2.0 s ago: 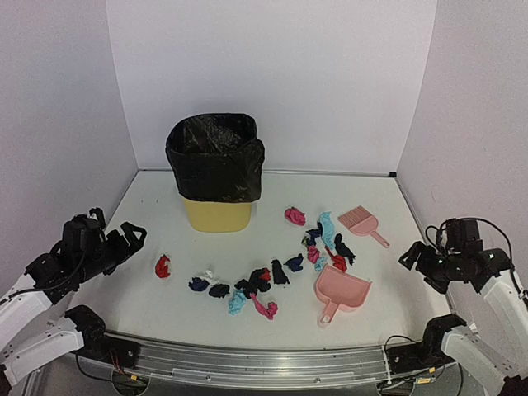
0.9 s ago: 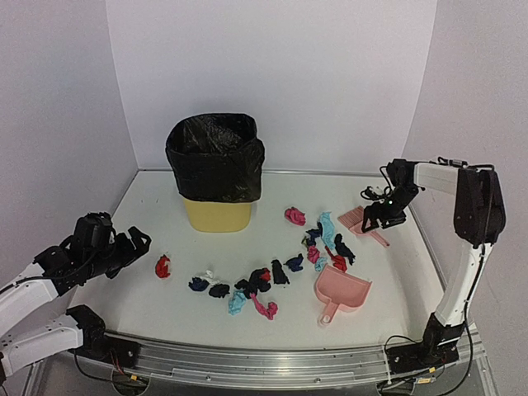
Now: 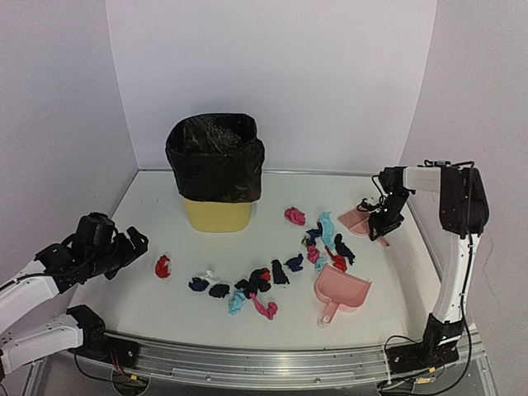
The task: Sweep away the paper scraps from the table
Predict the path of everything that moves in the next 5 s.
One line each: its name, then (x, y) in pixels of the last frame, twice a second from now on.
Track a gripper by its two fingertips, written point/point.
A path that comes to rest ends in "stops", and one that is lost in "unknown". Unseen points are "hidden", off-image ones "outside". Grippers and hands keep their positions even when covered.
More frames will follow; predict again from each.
pink hand brush: (361, 224) (361, 224) (368, 221) (360, 223) (314, 251) (296, 258) (284, 260) (278, 254) (267, 232) (259, 206) (260, 206)
robot's left gripper: (121, 259)/(145, 239) (117, 258)/(141, 237) (120, 253)/(141, 231) (168, 237)/(183, 220) (252, 246)/(270, 237) (270, 262)/(288, 252) (278, 274)/(289, 266) (285, 266)/(286, 265) (262, 233)/(262, 233) (258, 213)/(257, 212) (260, 216)/(259, 215)
robot's right gripper: (373, 238)/(383, 234) (376, 238)/(379, 236) (384, 225)/(387, 224) (365, 243)/(368, 244) (330, 280)/(333, 278) (315, 283)/(317, 279) (311, 281)/(313, 277) (310, 279)/(317, 264) (317, 238)/(336, 233) (286, 216)/(295, 216) (288, 206)/(295, 205)

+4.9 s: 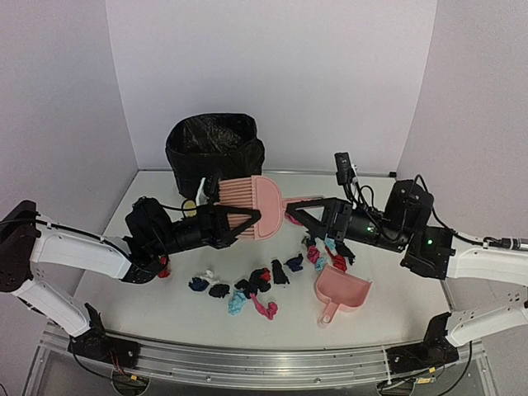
pink hand brush: (260, 206) (260, 206) (284, 205) (380, 196) (412, 203) (415, 205) (416, 207) (414, 212) (397, 215) (286, 260) (182, 263)
pink dustpan: (341, 292) (341, 292) (341, 292) (341, 292) (341, 292) (341, 292) (342, 292) (342, 291) (290, 251) (181, 220) (138, 205)
robot's left gripper: (259, 215)/(259, 214) (260, 215)/(259, 214) (269, 228)/(271, 216) (292, 275)/(325, 279) (311, 305)/(344, 321) (316, 306)/(342, 320) (318, 307)/(332, 314) (317, 307)/(325, 313) (265, 274)/(276, 278) (145, 246)/(155, 244) (123, 229)/(132, 225)
robot's right gripper: (288, 208)/(294, 206) (291, 200)/(294, 199) (307, 196)/(307, 196) (400, 192)/(401, 192) (422, 200)/(424, 200) (424, 203)/(426, 203) (426, 204)/(428, 204) (426, 208)/(428, 208) (411, 208)/(412, 208) (288, 251)/(290, 251) (182, 245)/(183, 245)

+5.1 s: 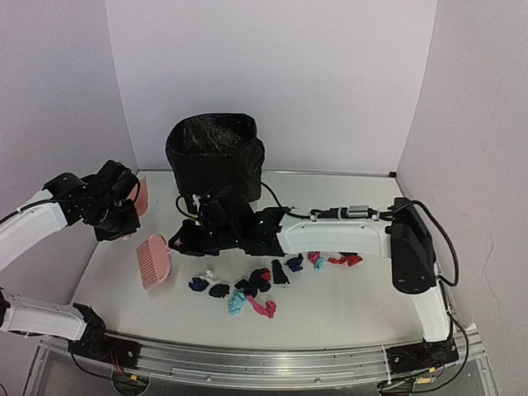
pink hand brush: (157, 259) (168, 269) (220, 269) (246, 266) (257, 323) (287, 301) (311, 228) (325, 200) (302, 207) (311, 206) (337, 186)
pink dustpan: (134, 202) (130, 203) (149, 206) (159, 217) (163, 224) (175, 234) (188, 245) (202, 261) (207, 261) (215, 251) (224, 245)
navy paper scrap: (198, 285) (198, 285) (220, 290) (256, 287) stops
white paper scrap: (208, 276) (208, 276) (238, 278) (270, 276) hidden (267, 269) stops
black paper scrap: (219, 290) (219, 290) (233, 294) (266, 294) (265, 294) (269, 288) stops
light blue paper scrap: (237, 302) (237, 302) (242, 304) (276, 305) (278, 306) hidden (287, 289) (287, 289) (287, 289) (287, 291) (286, 294)
black paper scrap: (246, 288) (246, 288) (251, 288) (283, 285) hidden (277, 275) stops
black paper scrap: (259, 280) (259, 280) (261, 280) (290, 273) hidden (291, 260) (293, 262) (293, 262) (293, 262) (293, 265) (292, 268)
small red paper scrap: (265, 276) (265, 276) (266, 275) (281, 267) hidden (280, 261) (280, 261) (280, 261) (280, 261) (278, 263) (276, 266)
long pink paper scrap: (263, 308) (263, 308) (265, 308) (288, 316) (288, 316) hidden (302, 296) stops
black paper scrap: (280, 273) (280, 273) (281, 273) (297, 266) hidden (301, 261) (302, 261) (302, 261) (302, 261) (303, 262) (304, 265)
navy paper scrap: (295, 263) (295, 263) (295, 263) (303, 259) hidden hidden (308, 253) stops
pink paper scrap: hidden (295, 216) (295, 216) hidden hidden (295, 216) (295, 216) (295, 216) (294, 221) (288, 242) (284, 249)
robot's left gripper: (123, 229)/(132, 225) (121, 230)/(130, 227) (140, 231)/(148, 229) (147, 240)/(156, 238) (151, 246)/(160, 245) (163, 255)/(171, 254) (174, 264)/(182, 263) (182, 279)/(191, 279) (184, 277)/(193, 279) (186, 263)/(193, 268) (195, 256)/(202, 261)
robot's right gripper: (173, 243)/(174, 243) (182, 257)/(183, 257) (233, 255)/(235, 255) (257, 245)/(258, 245) (255, 299)/(256, 299) (301, 272)/(302, 271) (312, 222)/(313, 221) (330, 182)/(331, 181) (305, 198)/(305, 197) (290, 217)/(290, 216) (330, 177)/(331, 175)

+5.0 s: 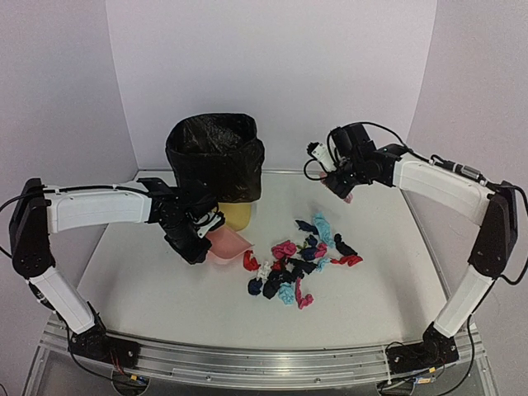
pink hand brush: (337, 186) (332, 214) (328, 227) (352, 219) (349, 228) (333, 239) (332, 239) (336, 238) (339, 242) (342, 240) (325, 252)
pink dustpan: (224, 245) (227, 239) (244, 224) (265, 246) (262, 276) (247, 277) (238, 289) (235, 280) (207, 283) (207, 287) (226, 291)
navy paper scrap: (255, 286) (255, 286) (255, 286) (253, 286) hidden hidden hidden hidden (237, 290) (238, 290) (247, 290)
long light blue paper scrap: (323, 229) (316, 230) (303, 233) stops
navy paper scrap: (308, 229) (301, 233) (291, 239) stops
black paper scrap: (344, 247) (342, 248) (333, 253) stops
robot's left gripper: (195, 255)/(202, 261) (194, 256)/(201, 262) (218, 223)/(224, 230) (240, 258)/(242, 267) (240, 262)/(237, 272) (219, 269)/(220, 279) (204, 290)/(207, 299) (205, 274)/(209, 283) (157, 274)/(161, 283) (171, 289)/(173, 297) (194, 290)/(195, 299)
robot's right gripper: (335, 178)/(335, 177) (340, 208)/(341, 208) (325, 216)/(326, 215) (357, 205)/(358, 205) (357, 214)/(359, 213) (342, 221)/(344, 221) (336, 220)/(338, 220) (339, 222)/(341, 221) (341, 229)/(343, 228) (344, 224)/(345, 223) (329, 234)/(331, 233)

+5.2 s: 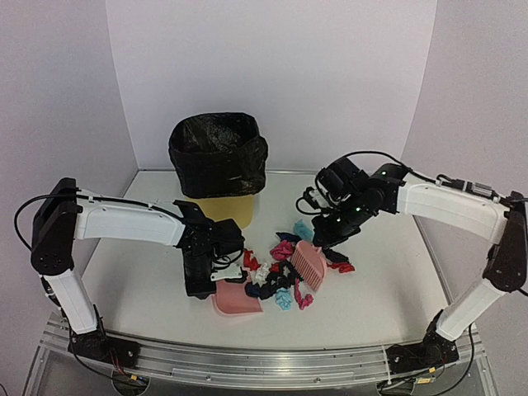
pink hand brush: (310, 262) (282, 271) (295, 247) (322, 240) (313, 247) (287, 259) (295, 253) (319, 245) (336, 243) (340, 246) (341, 249)
pink dustpan: (233, 293) (238, 294) (239, 295) (240, 295) (244, 295) (248, 293) (248, 292) (250, 281) (256, 261) (268, 236) (275, 213)
red paper scrap: (250, 260) (251, 259) (251, 260) (251, 260) (247, 259) hidden (233, 259) hidden (232, 262) stops
navy paper scrap: (252, 290) (241, 294) (236, 297) (237, 297) (242, 296) (241, 296) (239, 295) (239, 287) (244, 270) (256, 245) (264, 220)
white paper scrap: (260, 274) hidden hidden hidden hidden hidden hidden hidden hidden (262, 219) (262, 205)
black paper scrap: (267, 290) (254, 298) (249, 302) (250, 302) (256, 301) (254, 302) (251, 302) (253, 294) (258, 277) (270, 253) (279, 228)
light blue paper scrap: (283, 299) (275, 305) (273, 304) (274, 304) (279, 304) (280, 310) (282, 308) (289, 300) (286, 307) (281, 315) (281, 315)
black paper scrap: (278, 280) (264, 288) (261, 290) (261, 290) (265, 290) (261, 293) (259, 293) (262, 286) (271, 269) (285, 246) (294, 222)
black paper scrap: (287, 271) (257, 279) (248, 284) (249, 284) (254, 284) (252, 286) (251, 285) (253, 277) (260, 259) (277, 236) (287, 212)
small red paper scrap: (275, 267) hidden (254, 275) (255, 275) (258, 274) hidden (259, 272) (261, 263) (268, 243) (278, 220) (281, 197)
long pink paper scrap: (302, 296) (289, 302) (285, 298) (285, 298) (290, 298) (291, 315) (293, 323) stops
black paper scrap: (294, 271) hidden (273, 266) (273, 266) (274, 272) (266, 276) (267, 276) (266, 281) (263, 286) stops
navy paper scrap: hidden (301, 261) hidden (301, 261) (296, 277) (282, 291) (278, 292) (279, 294) (280, 297) stops
pink paper scrap: (282, 250) (278, 250) (277, 250) (278, 250) (266, 251) (250, 252) (246, 252) (245, 251) hidden (244, 252) (244, 252)
long light blue paper scrap: (304, 233) hidden (304, 234) (304, 234) (292, 241) (275, 249) (278, 243) stops
navy paper scrap: (290, 239) hidden (290, 239) (291, 239) (277, 239) (267, 237) (264, 236) (264, 235) hidden hidden (264, 235)
small pink paper scrap: hidden (314, 256) (314, 256) (314, 256) (298, 267) (280, 277) (281, 281) (284, 281) (283, 282) stops
small light blue paper scrap: hidden (315, 270) (315, 270) (315, 270) (310, 280) (295, 293) (291, 298) stops
long red paper scrap: (340, 266) (340, 266) (340, 266) (340, 266) (328, 276) (306, 291) (302, 297) stops
black paper scrap: (333, 254) (333, 254) (333, 254) (334, 255) (315, 266) (290, 281) (288, 280) (291, 277) stops
robot's left gripper: (201, 289)/(202, 298) (206, 289)/(208, 298) (207, 291)/(208, 300) (207, 291)/(209, 300) (214, 292)/(215, 300) (218, 291)/(220, 300) (219, 291)/(221, 299) (218, 286)/(221, 295) (219, 273)/(222, 281) (236, 241)/(239, 250) (241, 226)/(246, 234)
robot's right gripper: (316, 242)/(317, 242) (281, 254)/(283, 254) (297, 231)/(299, 230) (342, 211)/(343, 211) (313, 234)/(315, 234) (285, 246)/(287, 245) (294, 235)/(295, 235) (325, 221)/(327, 221) (338, 226)/(339, 225) (340, 228)/(341, 228) (340, 231)/(342, 231)

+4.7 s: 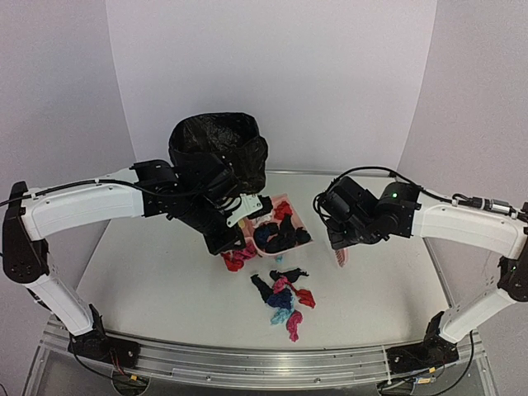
pink hand brush: (341, 247) (341, 249) (339, 252) (338, 253) (338, 254) (338, 257) (337, 259) (337, 262) (340, 257) (343, 253) (345, 249)
pink dustpan: (273, 227) (275, 202) (267, 171) (257, 143) (230, 118) (212, 118) (207, 115) (210, 111) (238, 123) (265, 135) (287, 145)
navy paper scrap: (262, 235) (264, 209) (259, 177) (250, 149) (223, 124) (209, 129) hidden hidden hidden hidden hidden
white paper scrap: (262, 219) (262, 195) (252, 164) (242, 136) (216, 114) hidden hidden hidden hidden hidden hidden
black paper scrap: (276, 243) (280, 217) (272, 184) (263, 154) (236, 127) (219, 129) hidden hidden hidden hidden hidden
black paper scrap: (291, 237) (295, 211) (287, 176) (278, 145) (249, 118) (228, 122) hidden hidden hidden hidden hidden
black paper scrap: (285, 228) (287, 202) (278, 169) (266, 140) (237, 114) (217, 116) hidden hidden hidden hidden hidden
small red paper scrap: (282, 211) (279, 187) (269, 157) (257, 129) (229, 106) hidden hidden hidden hidden hidden hidden
robot's left gripper: (239, 238)/(243, 247) (242, 218)/(247, 226) (235, 189)/(242, 195) (226, 161)/(233, 167) (203, 136)/(211, 141) (175, 131)/(182, 136) (181, 131)/(186, 139) (180, 111)/(181, 120) (178, 101)/(179, 110) (214, 77)/(220, 87) (255, 180)/(259, 190)
robot's right gripper: (340, 230)/(342, 229) (341, 232)/(342, 231) (341, 234)/(342, 233) (340, 235)/(342, 235) (340, 236)/(342, 235) (338, 240)/(339, 239) (336, 242)/(338, 242) (334, 245)/(336, 244) (334, 245)/(336, 244) (335, 243)/(336, 243) (351, 234)/(352, 234)

